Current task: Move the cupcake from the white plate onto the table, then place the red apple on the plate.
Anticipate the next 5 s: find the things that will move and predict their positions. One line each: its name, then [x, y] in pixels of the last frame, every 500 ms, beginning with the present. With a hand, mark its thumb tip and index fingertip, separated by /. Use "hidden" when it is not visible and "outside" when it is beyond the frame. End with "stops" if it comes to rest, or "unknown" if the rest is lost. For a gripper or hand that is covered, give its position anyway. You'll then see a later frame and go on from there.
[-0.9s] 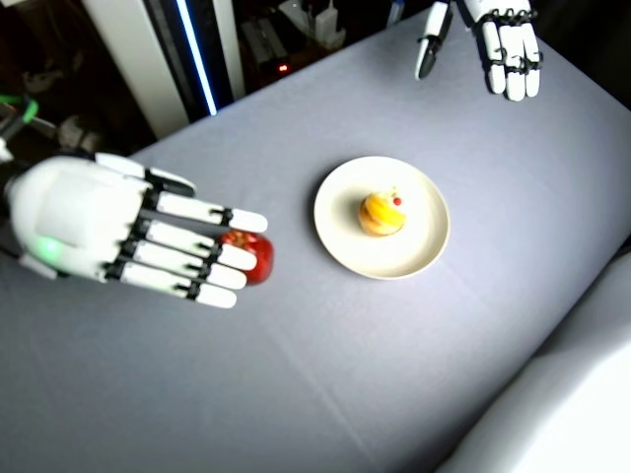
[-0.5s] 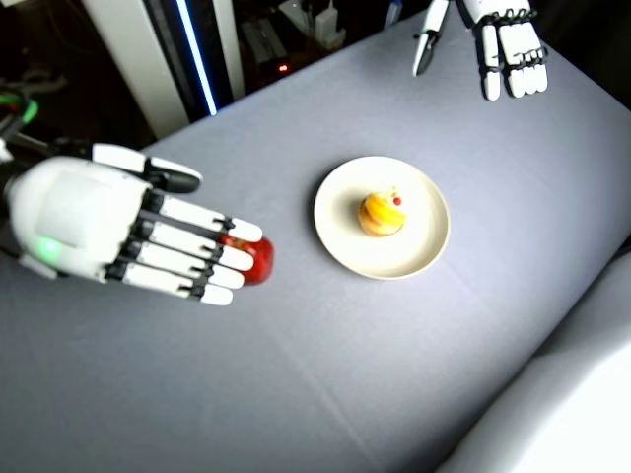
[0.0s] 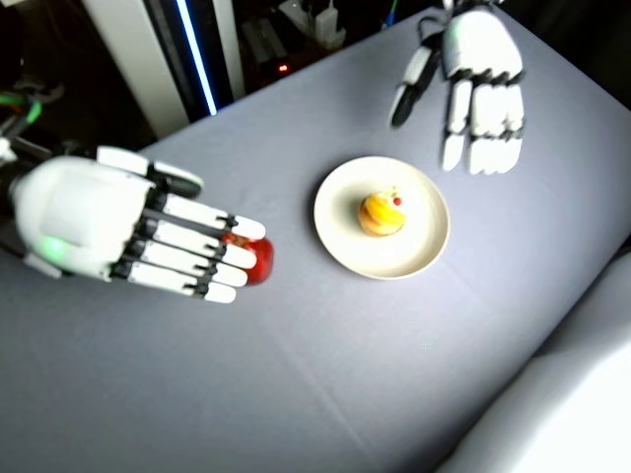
yellow frosted cupcake: [382, 213] [382, 213] [400, 192] [419, 172] [466, 124] [452, 122] [460, 125] stops
left robot hand: [199, 189]/[262, 232] [218, 178]/[287, 203] [219, 180]/[286, 205] [220, 181]/[286, 207] [222, 178]/[290, 204] [219, 182]/[285, 206] [218, 181]/[284, 207] [218, 181]/[284, 209] [210, 204]/[290, 217] [223, 236]/[286, 262] [289, 219]/[344, 236]
right robot hand: [394, 124]/[449, 168] [366, 162]/[399, 220] [385, 159]/[411, 207] [404, 156]/[424, 194] [449, 115]/[473, 142] [434, 118]/[461, 139] [437, 117]/[478, 142] [425, 102]/[483, 135] [411, 81]/[494, 93] stops

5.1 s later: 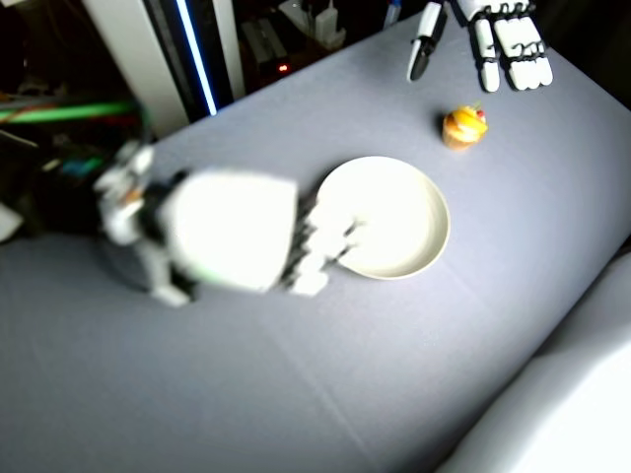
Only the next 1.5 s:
left robot hand: [305, 213]/[359, 228] [388, 182]/[430, 180] [392, 175]/[439, 174] [396, 168]/[449, 169]
right robot hand: [412, 79]/[491, 90] [408, 77]/[490, 85] [409, 76]/[491, 81] [409, 75]/[491, 77]

